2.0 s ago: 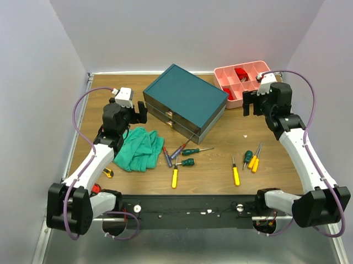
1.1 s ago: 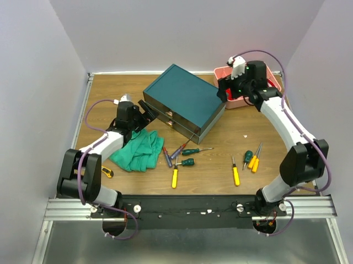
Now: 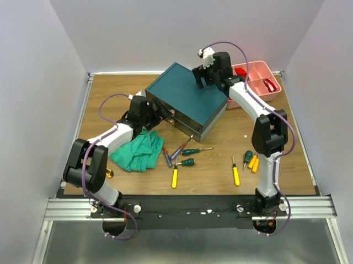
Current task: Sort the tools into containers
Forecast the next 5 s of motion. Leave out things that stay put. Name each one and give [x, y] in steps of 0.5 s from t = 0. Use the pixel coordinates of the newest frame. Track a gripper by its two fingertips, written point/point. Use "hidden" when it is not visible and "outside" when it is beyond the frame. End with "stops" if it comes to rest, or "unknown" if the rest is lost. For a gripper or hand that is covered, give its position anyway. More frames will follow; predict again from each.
clear upper drawer: [184, 103] [184, 102] [183, 103] [174, 112] [171, 114] stops
robot's left gripper: [159, 122]/[171, 113] [161, 115]/[173, 108] [160, 119]/[172, 111] [143, 130]/[157, 123] [116, 130]/[132, 123] [92, 152]/[108, 140] [93, 164]/[108, 152] [94, 167]/[107, 155] [94, 171]/[105, 161] [98, 173]/[105, 168] [101, 170]/[104, 169]
robot's right gripper: [197, 81]/[212, 73] [197, 75]/[211, 66] [197, 75]/[212, 66] [197, 75]/[211, 66] [198, 76]/[212, 67] [200, 79]/[215, 70] stops

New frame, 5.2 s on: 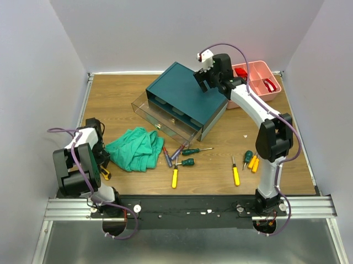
yellow utility knife: [103, 170] [103, 170] [105, 166] [115, 146] [136, 108] [155, 106] [158, 116] stops
red utility knife: hidden hidden hidden [88, 184] [88, 184] [88, 184] [88, 184] [88, 184] hidden hidden [93, 176]
robot's left gripper: [100, 172]/[104, 168] [99, 174]/[105, 169] [104, 170]/[104, 170] [111, 146]/[111, 146] [138, 109]/[138, 109] [155, 104]/[157, 102] [107, 116]/[121, 109] [84, 143]/[103, 143] [84, 170]/[98, 176] [80, 194]/[96, 199] [78, 189]/[92, 195]
robot's right gripper: [201, 83]/[216, 73] [203, 83]/[217, 73] [202, 84]/[217, 72] [203, 82]/[218, 71] [205, 84]/[220, 73] [208, 87]/[223, 75] [209, 87]/[223, 75] [208, 88]/[222, 76] [206, 87]/[220, 75] [205, 91]/[218, 79] [200, 92]/[213, 80]

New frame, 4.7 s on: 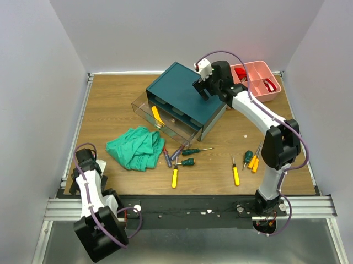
clear upper drawer: [171, 114] [171, 114] [171, 114] [171, 114] [171, 114] [171, 114] [171, 114] [171, 114] [171, 114] [177, 110] [187, 99]
red utility knife: hidden [93, 176] hidden hidden hidden [152, 109] [163, 105] [166, 110] [168, 113] [172, 110] hidden
robot's left gripper: [76, 196]/[92, 200] [81, 176]/[93, 182] [91, 164]/[101, 170] [94, 172]/[100, 175] [111, 124]/[115, 129] [154, 99]/[158, 101] [157, 99]/[161, 94] [151, 92]/[159, 85] [152, 124]/[152, 124] [164, 124]/[164, 124] [175, 112]/[175, 112]
robot's right gripper: [202, 91]/[216, 79] [199, 92]/[212, 79] [199, 92]/[212, 79] [199, 92]/[212, 79] [201, 93]/[214, 80] [203, 94]/[216, 80] [205, 95]/[218, 81] [205, 95]/[218, 81] [204, 95]/[217, 82] [205, 97]/[218, 83] [206, 97]/[219, 84]

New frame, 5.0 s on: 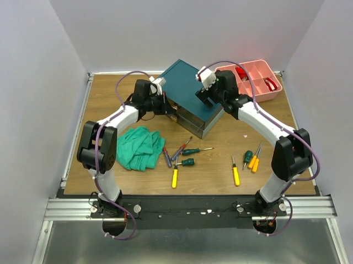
clear lower drawer: [188, 108] [190, 105] [190, 105] [190, 105] [177, 117] [174, 119] stops
blue and red screwdriver: [180, 150] [180, 150] [180, 150] [180, 150] [173, 157] [169, 158] [172, 158] [172, 158] hidden hidden hidden
robot's left gripper: [175, 111]/[175, 111] [167, 112]/[174, 110] [167, 118]/[173, 114] [170, 117]/[175, 112] [152, 126]/[157, 122] [143, 115]/[151, 109] [124, 101]/[136, 97] [111, 109]/[124, 105] [111, 112]/[123, 107] [114, 114]/[125, 108] [116, 113]/[126, 107]
robot's right gripper: [206, 97]/[219, 84] [207, 96]/[220, 83] [207, 96]/[219, 82] [206, 95]/[219, 82] [205, 94]/[218, 81] [205, 97]/[217, 83] [183, 142]/[177, 125] [172, 166]/[164, 158] [171, 162]/[166, 157] [167, 159]/[166, 159] [151, 117]/[151, 117]

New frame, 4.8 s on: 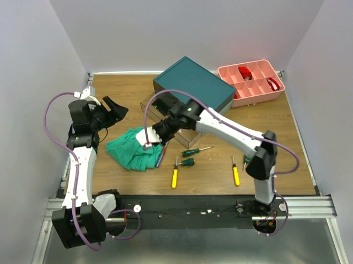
blue and red screwdriver: hidden hidden [168, 111] hidden hidden hidden [172, 124] [172, 124] [172, 124] hidden [170, 124]
blue and red screwdriver: [162, 154] [162, 154] [162, 154] [162, 154] [162, 154] [163, 155] [160, 139] [165, 124] [172, 119] hidden [169, 122]
robot's left gripper: [116, 114]/[127, 109] [116, 111]/[126, 106] [112, 112]/[122, 105] [108, 111]/[119, 104] [108, 117]/[119, 111] [109, 119]/[119, 112] [109, 118]/[119, 110] [107, 113]/[117, 106] [107, 112]/[117, 105] [108, 114]/[118, 107] [107, 116]/[117, 109]
robot's right gripper: [154, 142]/[153, 142] [165, 108]/[165, 108] [163, 117]/[169, 107] [167, 161]/[161, 150] [166, 163]/[158, 154] [166, 163]/[161, 158] [167, 157]/[165, 156] [163, 110]/[163, 108] [169, 126]/[171, 116] [190, 168]/[186, 158] [189, 167]/[187, 161]

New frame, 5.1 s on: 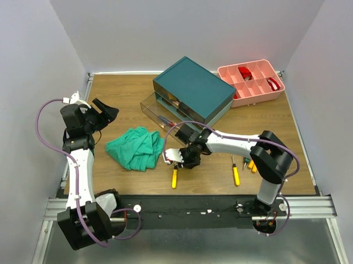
blue and red screwdriver: [170, 124] [170, 124] [170, 124] [170, 124] [170, 124] [170, 124] [170, 124] [170, 124] [168, 117] [167, 115] [163, 118]
blue and red screwdriver: [169, 122] [169, 122] [169, 122] [169, 122] [169, 122] [169, 122] [169, 122] [169, 122] [169, 114] [173, 110] [174, 110]
stubby green screwdriver: [186, 162] [181, 136] [170, 138] [163, 139] stops
long green screwdriver: hidden [196, 151] [196, 151] [196, 151] [196, 151] [197, 151] [197, 149] [182, 129] hidden [186, 129] [186, 129]
robot's right gripper: [189, 167]/[187, 161] [180, 142]/[179, 135] [175, 132]/[176, 121] [193, 154]/[191, 143] [195, 161]/[193, 151] [196, 157]/[194, 148] [200, 157]/[200, 157] [174, 119]/[176, 113] [179, 137]/[179, 126] [178, 175]/[170, 167] [177, 181]/[172, 179]

